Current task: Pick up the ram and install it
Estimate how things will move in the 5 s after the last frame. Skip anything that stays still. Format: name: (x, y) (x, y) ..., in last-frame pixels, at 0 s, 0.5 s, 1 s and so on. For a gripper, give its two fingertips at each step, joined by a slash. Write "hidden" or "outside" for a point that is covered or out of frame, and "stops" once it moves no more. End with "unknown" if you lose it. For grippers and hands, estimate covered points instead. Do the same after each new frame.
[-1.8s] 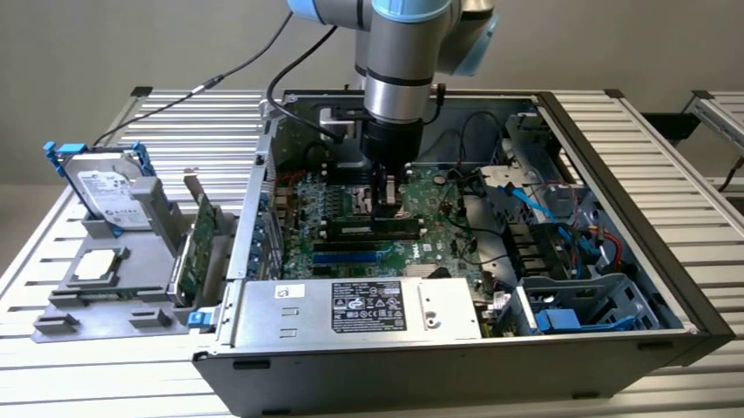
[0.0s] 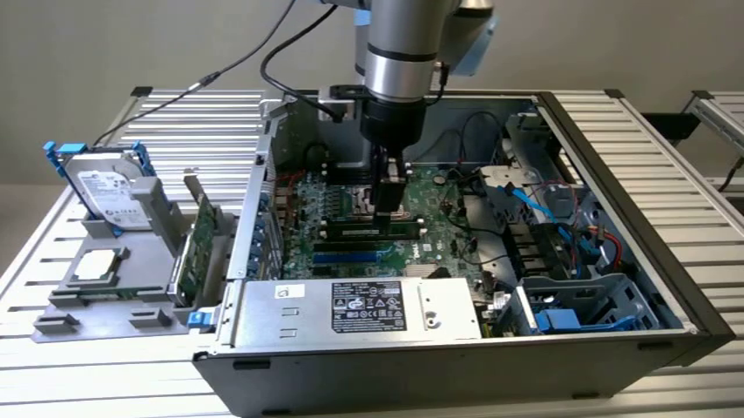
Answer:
gripper: (376, 204)/(380, 224) (377, 197)/(380, 218) (377, 203)/(379, 214) (378, 207)/(378, 210) (378, 208)/(378, 209) (378, 208)/(378, 209) (378, 209)/(378, 209) (378, 213)/(378, 213) (377, 217)/(377, 217) stops

